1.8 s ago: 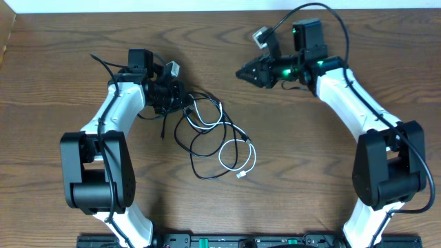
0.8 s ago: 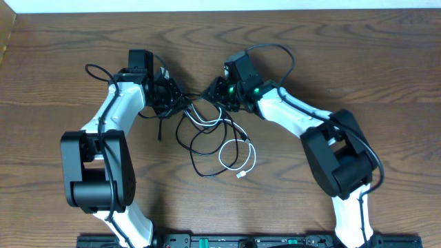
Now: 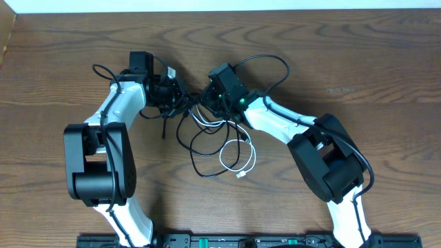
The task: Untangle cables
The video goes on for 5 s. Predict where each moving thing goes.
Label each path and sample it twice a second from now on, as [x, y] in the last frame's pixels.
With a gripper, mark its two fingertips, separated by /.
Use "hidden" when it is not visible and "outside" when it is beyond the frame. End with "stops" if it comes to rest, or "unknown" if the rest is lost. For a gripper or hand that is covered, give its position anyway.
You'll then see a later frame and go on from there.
white cable: [227, 139] [229, 131] [231, 124] [234, 111] [232, 95] [230, 93] [231, 95] [222, 100] [210, 101] stops
black cable: [203, 124] [210, 119] [217, 113] [223, 101] [228, 83] [235, 77] [237, 81] [232, 92] [223, 98] [218, 99] [214, 99]
black cable: [212, 137] [216, 130] [219, 123] [223, 108] [225, 93] [226, 89] [222, 85] [211, 89] [200, 97] [196, 99] [194, 99]
robot's left gripper: [197, 102]/[198, 101] [204, 102]/[204, 101] [209, 102]/[209, 101] [202, 103]/[203, 103] [198, 102]/[198, 102] [194, 103]/[194, 103] [195, 98]/[196, 98] [188, 72]/[190, 72] [161, 86]/[182, 81] [123, 96]/[144, 82] [93, 121]/[118, 97]
robot's right gripper: [198, 98]/[205, 103] [200, 88]/[208, 95] [206, 87]/[206, 87] [212, 85]/[212, 85] [220, 63]/[220, 63] [263, 42]/[263, 42] [279, 72]/[279, 72] [265, 81]/[279, 83] [246, 86]/[268, 85] [241, 87]/[255, 86] [207, 78]/[226, 70]

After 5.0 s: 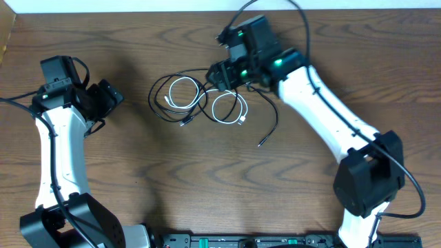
white cable: [207, 101] [207, 101] [207, 101] [207, 101] [206, 112] [205, 126] [205, 132] [205, 138] [206, 140] [207, 141] [201, 138]
black cable: [214, 99] [214, 99] [214, 99] [214, 99] [214, 104] [215, 111] [216, 114] [217, 117] stops
black cable: [194, 99] [194, 99] [194, 99] [193, 99] [189, 110] [185, 125] [185, 131] [185, 136] stops
robot's right gripper: [207, 78]/[226, 70] [198, 83]/[203, 81] [183, 104]/[192, 97] [185, 93]/[198, 87] [198, 97]/[210, 93] [195, 136]/[205, 129] [189, 127]/[198, 110] [195, 135]/[196, 130] [197, 139]/[198, 135] [190, 126]/[190, 126] [176, 88]/[176, 88]

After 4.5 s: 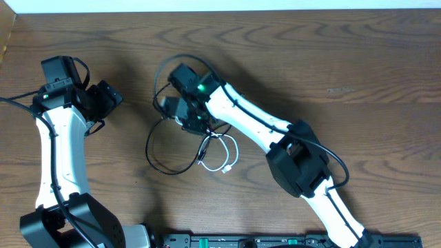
white cable: [207, 141] [201, 138] [201, 138] [201, 139] [201, 139] [200, 140] [200, 141] [200, 145] [197, 137] [186, 132] [181, 132]
robot's right gripper: [190, 126]/[190, 126] [176, 88]/[176, 88] [181, 113]/[186, 93] [190, 146]/[191, 126] [193, 145]/[193, 135] [191, 141]/[191, 134] [194, 146]/[194, 141] [191, 146]/[191, 146] [183, 126]/[183, 126] [168, 85]/[168, 85] [172, 37]/[172, 37]

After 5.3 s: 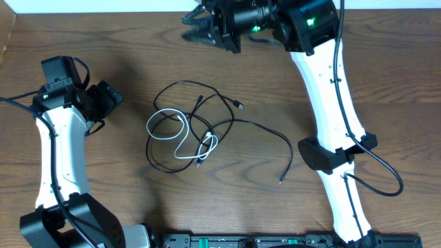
white cable: [183, 135] [183, 135] [183, 135] [182, 135] [181, 136] [181, 119] [187, 92] [196, 105] [204, 116] stops
black cable: [220, 118] [220, 118] [220, 118] [220, 118] [220, 118] [218, 112] [219, 101] [217, 101] stops
black cable: [187, 134] [187, 134] [187, 134] [186, 134] [185, 134] [185, 121] [189, 95] [194, 103] [198, 110] stops
robot's right gripper: [185, 38]/[185, 27] [204, 94]/[213, 85] [202, 136]/[222, 132] [203, 143]/[212, 144] [206, 142]/[206, 142] [187, 96]/[187, 96] [202, 73]/[202, 73] [206, 90]/[225, 84] [213, 102]/[231, 96] [216, 134]/[224, 127] [211, 145]/[216, 135]

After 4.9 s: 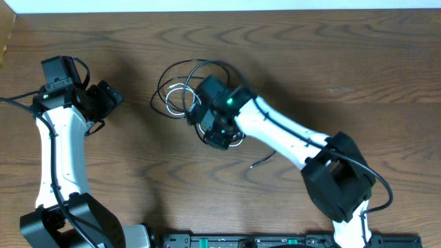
white cable: [204, 116] [203, 116] [202, 115] [200, 114] [185, 96] [199, 66] [239, 35] [291, 56] [348, 44] [416, 84] [410, 88]
robot's right gripper: [212, 144]/[216, 135] [216, 139]/[220, 131] [220, 140]/[222, 135] [207, 122]/[207, 122] [176, 78]/[176, 78] [183, 19]/[183, 19] outside [298, 11]/[298, 11] [386, 18]/[386, 18] [438, 41]/[438, 41] [420, 56]/[422, 58]

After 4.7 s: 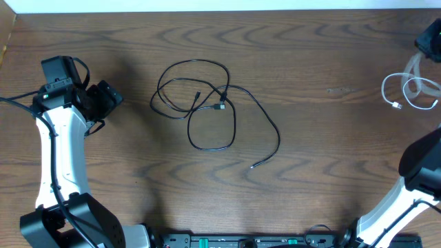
white cable: [413, 85] [408, 90] stops
black cable: [215, 101] [215, 101] [215, 101] [212, 104] [187, 113] [185, 114] [183, 114] [183, 114] [183, 114] [184, 113] [185, 110]
black cable: [196, 112] [196, 112] [196, 112] [195, 112] [181, 114] [178, 114] [176, 114] [176, 116] [176, 118] [181, 100] [185, 85]
robot's right gripper: [430, 46]/[432, 48] [409, 61]/[409, 61] [346, 72]/[346, 72] [276, 99]/[276, 99] [220, 133]/[220, 133] [204, 104]/[204, 104] [190, 88]/[195, 84] [191, 101]/[197, 96] [192, 96]/[192, 96] [177, 55]/[177, 55] [177, 42]/[177, 42]

